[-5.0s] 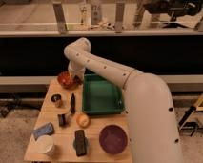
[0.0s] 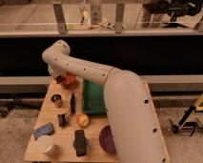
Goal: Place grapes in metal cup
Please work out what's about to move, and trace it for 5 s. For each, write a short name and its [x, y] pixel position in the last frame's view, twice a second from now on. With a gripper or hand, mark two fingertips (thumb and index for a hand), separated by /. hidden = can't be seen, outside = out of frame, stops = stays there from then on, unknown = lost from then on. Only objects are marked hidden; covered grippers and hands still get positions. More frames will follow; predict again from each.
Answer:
bunch of dark red grapes: [59, 78] [58, 79] [56, 79] [54, 81] [53, 85] [52, 89] [53, 91] [53, 93] [57, 96] [60, 98] [60, 98]
robot gripper: [55, 79]/[64, 77] [55, 81]/[62, 78] [54, 82]/[60, 78] [54, 85]/[58, 81] [54, 90]/[57, 85] [53, 94]/[56, 89] [55, 96]/[56, 91] [55, 98]/[57, 93] [52, 99]/[60, 91] [49, 100]/[64, 88] [49, 99]/[64, 87]

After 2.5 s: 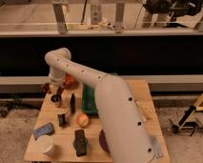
bunch of dark red grapes: [52, 89] [53, 91] [53, 93] [57, 96] [60, 98] stops
robot gripper: [53, 94]/[56, 89] [55, 96]/[56, 91] [55, 98]/[57, 93] [52, 99]/[60, 91] [49, 100]/[64, 88] stops
human hand: outside outside outside outside outside [111, 9]/[112, 11] [101, 16]/[103, 20] [94, 20]/[97, 23] [82, 24]/[85, 27] [88, 20]/[91, 22] outside

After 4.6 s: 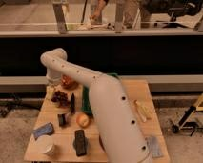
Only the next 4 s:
human hand: [91, 18]/[93, 21] outside outside [126, 7]/[128, 10] outside [113, 18]/[114, 21] [108, 19]/[110, 23] [103, 14]/[104, 17] [103, 15]/[104, 18]

